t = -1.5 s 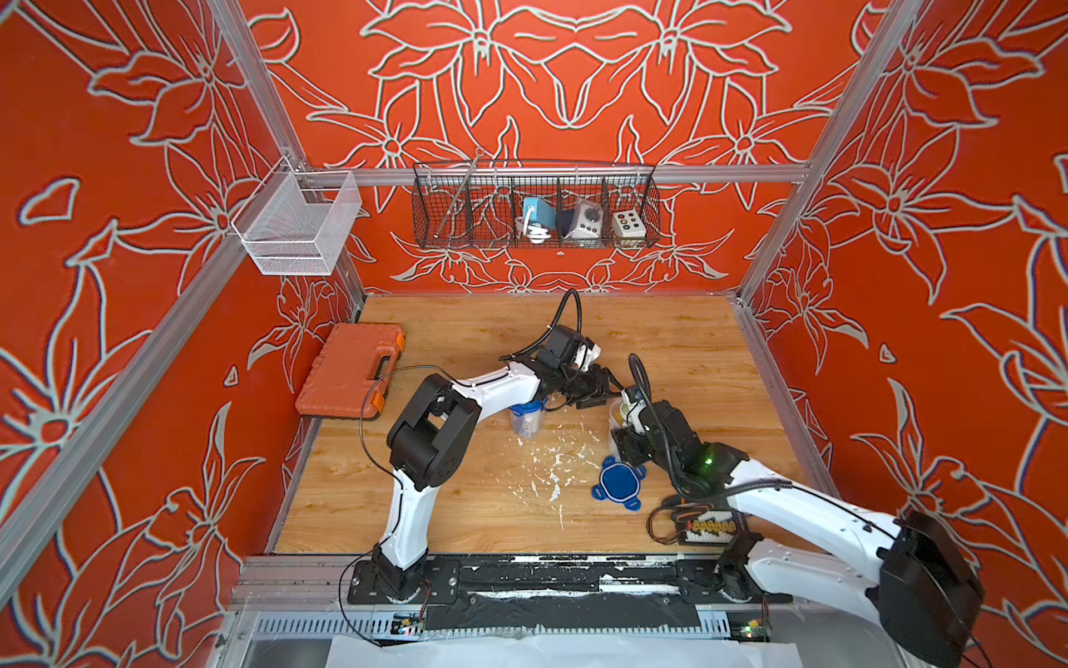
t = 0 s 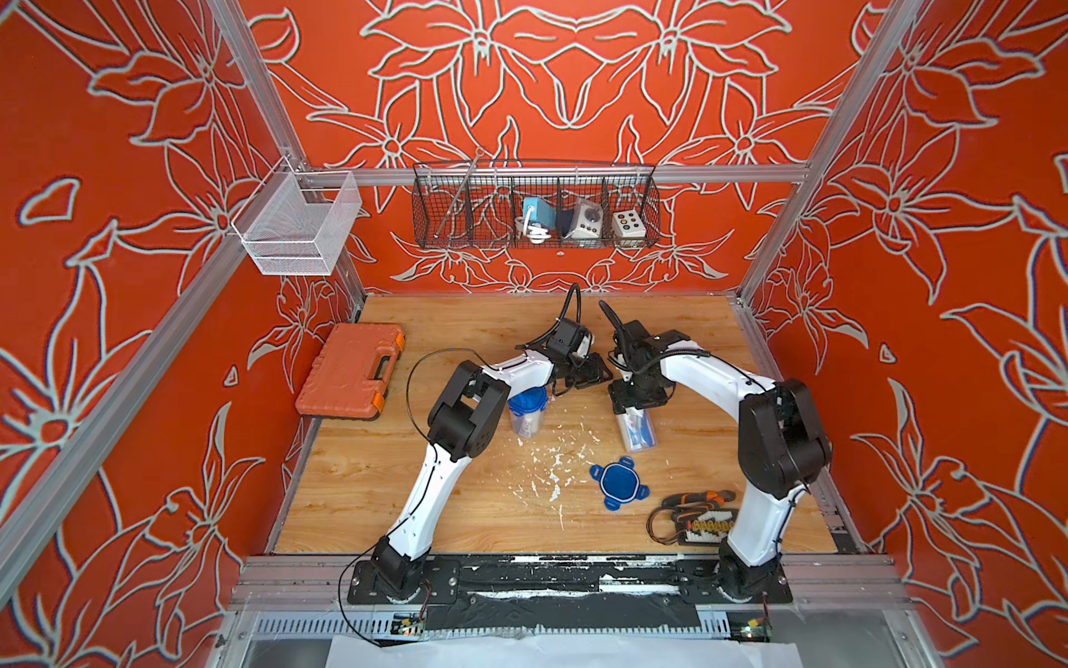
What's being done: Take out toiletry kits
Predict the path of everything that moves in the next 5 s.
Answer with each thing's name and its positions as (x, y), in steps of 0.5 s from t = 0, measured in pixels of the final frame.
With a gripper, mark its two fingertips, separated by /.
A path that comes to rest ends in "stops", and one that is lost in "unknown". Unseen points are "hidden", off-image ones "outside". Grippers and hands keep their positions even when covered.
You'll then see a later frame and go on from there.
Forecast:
clear plastic container A: (634, 428) (630, 423) (626, 418) (629, 422) (641, 443) (644, 446) (649, 451) (654, 456) (655, 456) (662, 466) (670, 470)
left gripper: (612, 376)/(609, 381) (613, 376)/(610, 381) (614, 377)/(611, 382) (610, 380)/(608, 385) (612, 382)/(609, 387) (611, 384)/(608, 389) (612, 384)/(608, 389) (614, 383)/(611, 388) (621, 379)/(617, 385) (624, 372)/(620, 378) (628, 357)/(623, 363)
right gripper: (616, 412)/(639, 409) (616, 422)/(638, 417) (617, 431)/(638, 424) (621, 440)/(641, 433) (632, 455)/(653, 448) (633, 456)/(657, 450) (638, 460)/(664, 453) (643, 464)/(669, 456) (643, 464)/(669, 456) (645, 470)/(673, 461) (653, 474)/(681, 465)

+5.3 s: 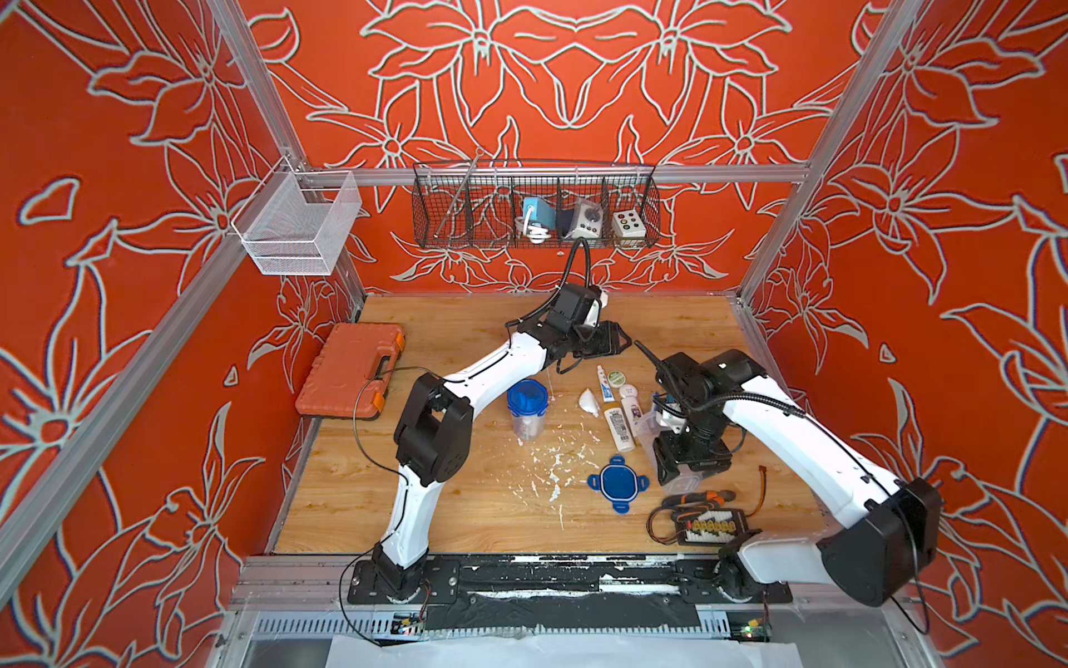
clear plastic container A: (673, 463) (597, 416) (572, 412) (596, 417) stops
left gripper: (632, 341)/(626, 349) (569, 336)/(561, 354) (507, 382)/(502, 401) (506, 396)/(496, 414) (508, 386)/(498, 402) (525, 387)/(516, 398) (527, 391)/(520, 401) (527, 395)/(521, 406) (529, 401)/(522, 411) (533, 398)/(525, 407) (537, 381)/(528, 391)
right gripper: (661, 474)/(688, 463) (594, 444)/(614, 433) (562, 429)/(579, 423) (582, 431)/(601, 426) (580, 399)/(592, 404) (555, 392)/(563, 399) (547, 388)/(553, 395) (543, 382)/(548, 389) (531, 377)/(538, 383) (534, 374)/(541, 381) (554, 370)/(560, 377)

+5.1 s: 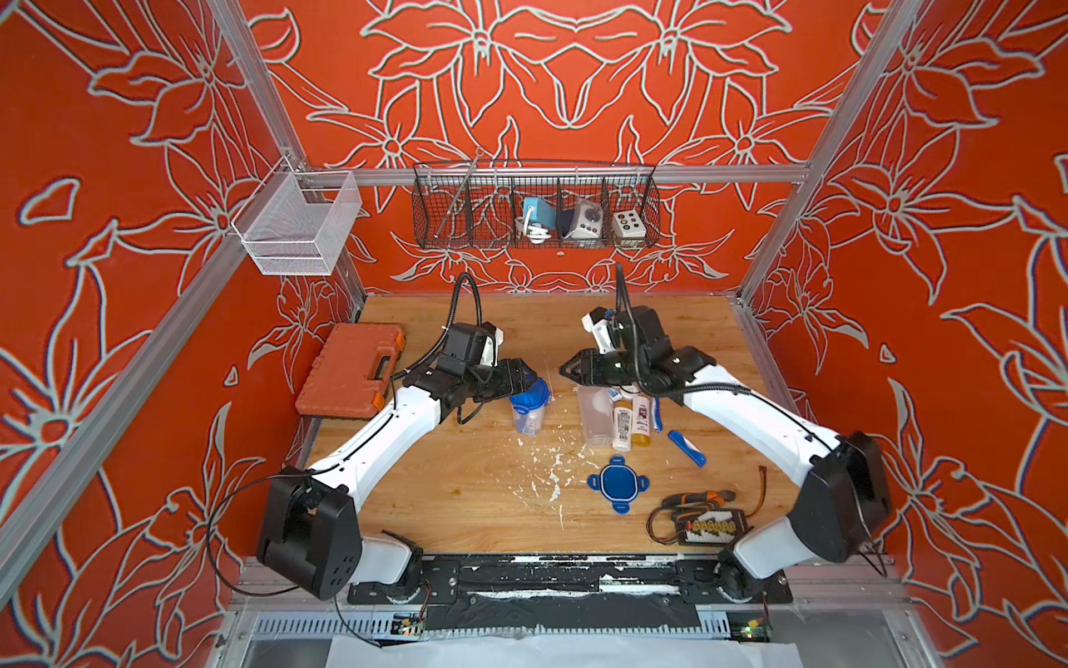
right gripper: (559, 369)/(564, 376) (551, 392)/(554, 397) (542, 396)/(547, 402) (542, 394)/(546, 401) (550, 393)/(556, 401) (555, 417)/(562, 425) (545, 410)/(552, 420) (547, 390)/(554, 404) (541, 373)/(547, 387) stops

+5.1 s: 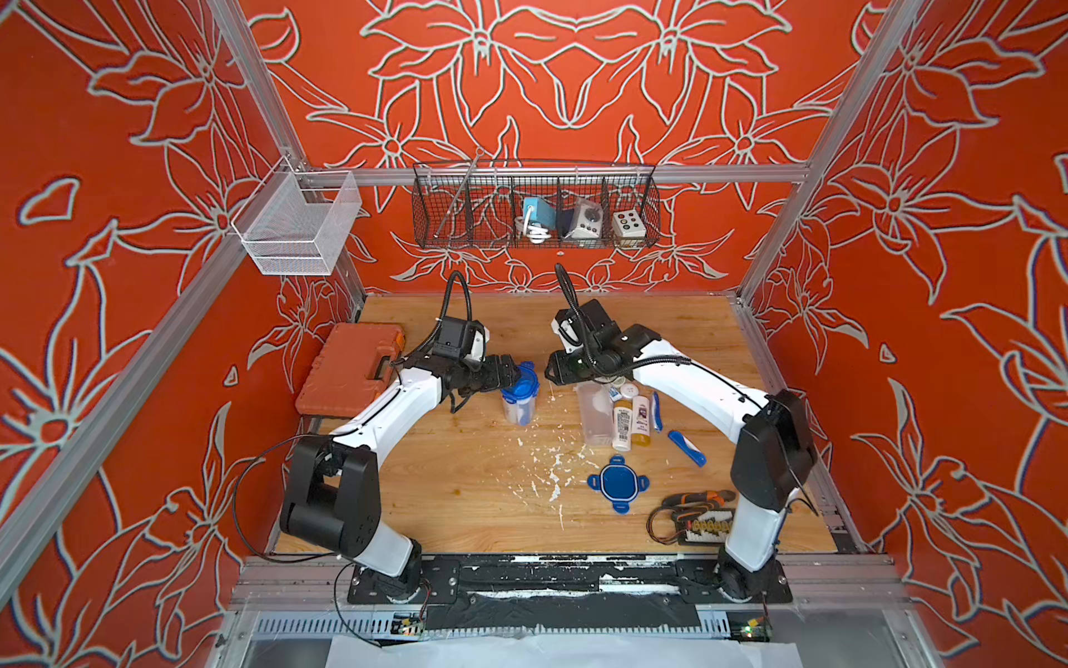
right gripper: (544, 372)/(551, 381) (538, 368)/(544, 376) (542, 366)/(549, 372) (532, 369)/(537, 377) (530, 375)/(536, 386) (530, 380)/(536, 391) (534, 382)/(540, 392) (547, 381)/(552, 389) (540, 412)/(548, 423) (534, 403)/(542, 413) (534, 387)/(541, 398)

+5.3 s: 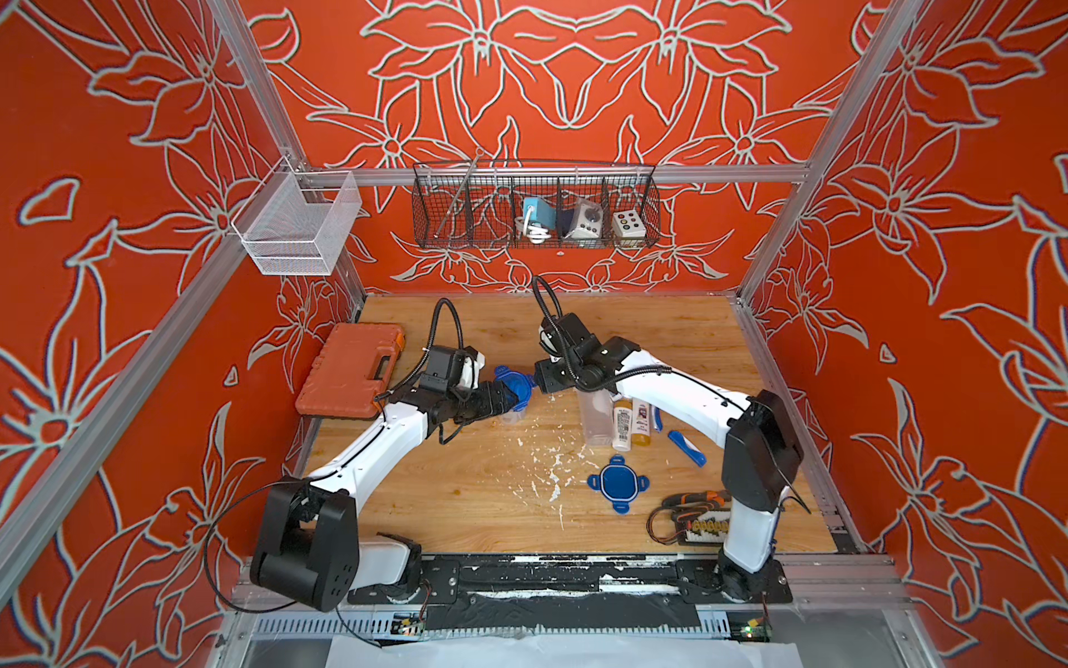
left gripper: (519, 397)/(512, 404) (517, 389)/(511, 397) (502, 362)/(499, 374) (507, 369)/(503, 379) (511, 376)/(505, 385) (509, 373)/(503, 382) (504, 364)/(499, 374) stops
right gripper: (534, 377)/(541, 389) (531, 374)/(537, 386) (534, 382)/(542, 394) (528, 371)/(535, 384) (520, 364)/(527, 376) (519, 364)/(527, 374) (522, 368)/(530, 376) (517, 369)/(523, 381) (514, 369)/(521, 382) (515, 371)/(521, 383) (522, 374)/(529, 384)

